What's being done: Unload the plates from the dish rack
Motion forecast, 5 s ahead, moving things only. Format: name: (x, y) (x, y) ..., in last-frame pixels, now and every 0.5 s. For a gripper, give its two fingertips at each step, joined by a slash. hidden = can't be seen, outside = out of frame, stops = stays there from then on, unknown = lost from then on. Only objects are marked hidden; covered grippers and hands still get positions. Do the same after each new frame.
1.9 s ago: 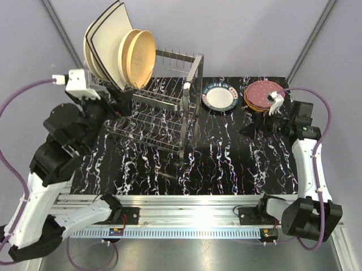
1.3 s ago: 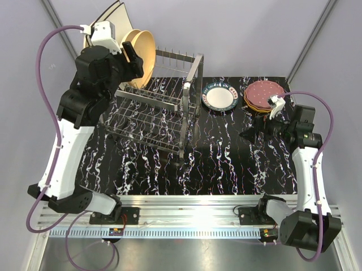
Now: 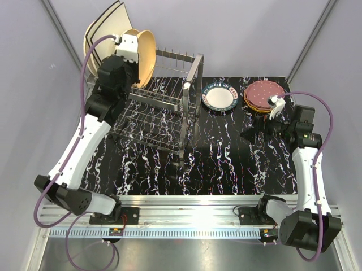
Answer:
orange round plate: (143, 59) (142, 49) (140, 36) (178, 69) (208, 100) (221, 116) (226, 119) (231, 121) (234, 121) (232, 120) (224, 121)
robot's left gripper: (130, 62)/(135, 63) (125, 49)/(129, 50) (124, 41)/(128, 41) (145, 58)/(148, 59) (192, 101)/(194, 102) (208, 114)/(209, 115) (210, 117)/(212, 118) (171, 115)/(187, 128) (139, 136)/(158, 147) (133, 140)/(153, 150) (131, 140)/(151, 149)
robot's right gripper: (241, 134)/(254, 128) (241, 134)/(254, 128) (241, 135)/(254, 127) (243, 133)/(257, 125) (242, 131)/(252, 120) (241, 126)/(248, 120) (245, 120)/(245, 120) (250, 124)/(251, 124) (254, 127)/(255, 127) (247, 127)/(247, 128) (240, 126)/(241, 126)

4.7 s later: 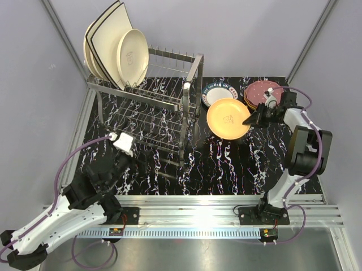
orange round plate: (228, 119) (222, 122) (222, 124) stops
cream round plate: (133, 58) (133, 58) (133, 58) (133, 58) (133, 58) (133, 58) (133, 58) (133, 58) (134, 58) (135, 56) (129, 45)
robot's left gripper: (132, 140)/(152, 149) (131, 140)/(151, 149) (130, 140)/(151, 149) (128, 140)/(148, 149) (126, 136)/(147, 143) (116, 112)/(140, 115) (109, 75)/(137, 73) (112, 59)/(134, 56) (117, 58)/(129, 58) (121, 58)/(124, 59) (111, 43)/(114, 44)
robot's right gripper: (243, 124)/(244, 124) (237, 126)/(238, 126) (235, 127)/(238, 128) (235, 121)/(248, 124) (244, 118)/(260, 113) (238, 131)/(252, 122) stops

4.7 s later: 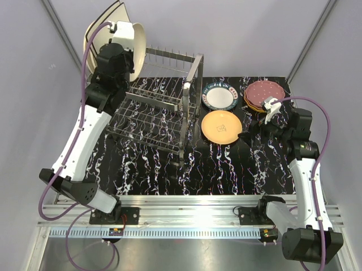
cream round plate: (134, 52) (124, 39) (126, 42) (151, 80) (176, 117) (187, 138) (197, 144) (204, 144) (210, 143) (217, 138) (224, 127)
robot's left gripper: (119, 53)/(123, 54) (104, 36)/(108, 36) (102, 42)/(105, 42) (135, 85)/(137, 86) (160, 116)/(162, 117) (173, 134)/(173, 135) (183, 139)/(184, 140) (189, 142)/(191, 143) (196, 142)/(197, 142) (187, 136)/(199, 141) (145, 124)/(164, 137)
robot's right gripper: (239, 134)/(253, 123) (239, 134)/(253, 123) (239, 134)/(253, 123) (238, 136)/(252, 124) (239, 138)/(252, 125) (236, 141)/(246, 131) (233, 144)/(238, 134) (229, 145)/(236, 137) (222, 139)/(226, 136) (231, 135)/(231, 135) (245, 129)/(245, 129)

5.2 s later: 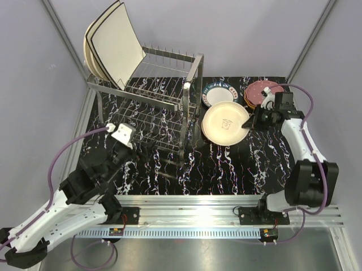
robot's left gripper: (136, 128)/(156, 140) (124, 135)/(145, 144) (123, 135)/(145, 144) (123, 135)/(144, 144) (120, 134)/(142, 142) (120, 131)/(142, 138) (116, 122)/(140, 127) (103, 96)/(130, 97) (94, 60)/(120, 53) (95, 64)/(113, 55) (100, 65)/(116, 59)
robot's right gripper: (244, 127)/(244, 127) (242, 123)/(242, 123) (237, 124)/(238, 124) (232, 122)/(246, 125) (234, 126)/(248, 119) (235, 131)/(249, 121) (236, 137)/(249, 126) stops

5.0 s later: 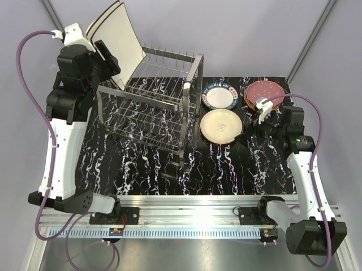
white square plate with black rim: (118, 46) (118, 46) (118, 46) (122, 45) (123, 44) (122, 43) (121, 40) (119, 36) (121, 29) (130, 26) (146, 34)
robot's left gripper: (101, 65)/(116, 59) (103, 65)/(116, 60) (110, 67)/(118, 65) (114, 65)/(117, 64) (115, 63)/(117, 63) (114, 60)/(116, 60) (111, 52)/(113, 52) (107, 45)/(110, 45) (106, 37)/(108, 37) (110, 30)/(112, 30) (132, 43)/(133, 42)
robot's right gripper: (236, 137)/(249, 126) (236, 137)/(249, 126) (236, 137)/(249, 126) (236, 137)/(249, 126) (236, 137)/(249, 126) (236, 137)/(249, 126) (236, 137)/(249, 126) (236, 137)/(249, 126) (236, 137)/(249, 126) (236, 137)/(249, 126) (237, 124)/(250, 108)

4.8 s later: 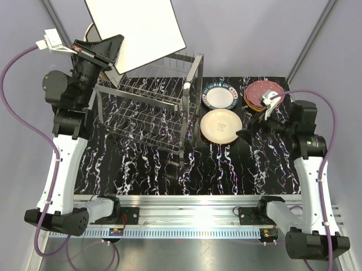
white square plate with black rim: (136, 24) (163, 48) (190, 73) (214, 95) (225, 99) (257, 99) (277, 113) (279, 125) (279, 127) (276, 126) (274, 127)
robot's left gripper: (119, 35)/(120, 34) (168, 70)/(168, 69) (185, 91)/(185, 90) (192, 97)/(193, 97) (179, 87)/(186, 89) (120, 92)/(140, 104) (107, 118)/(131, 127) (105, 124)/(129, 132) stops
robot's right gripper: (237, 132)/(251, 118) (235, 109)/(243, 98) (230, 101)/(233, 98) (226, 102)/(226, 102) (239, 105)/(239, 105) (266, 106)/(266, 107) (283, 122)/(284, 123) (284, 134)/(284, 136) (286, 135)/(286, 137) (279, 134)/(279, 136) (279, 133)/(279, 136)

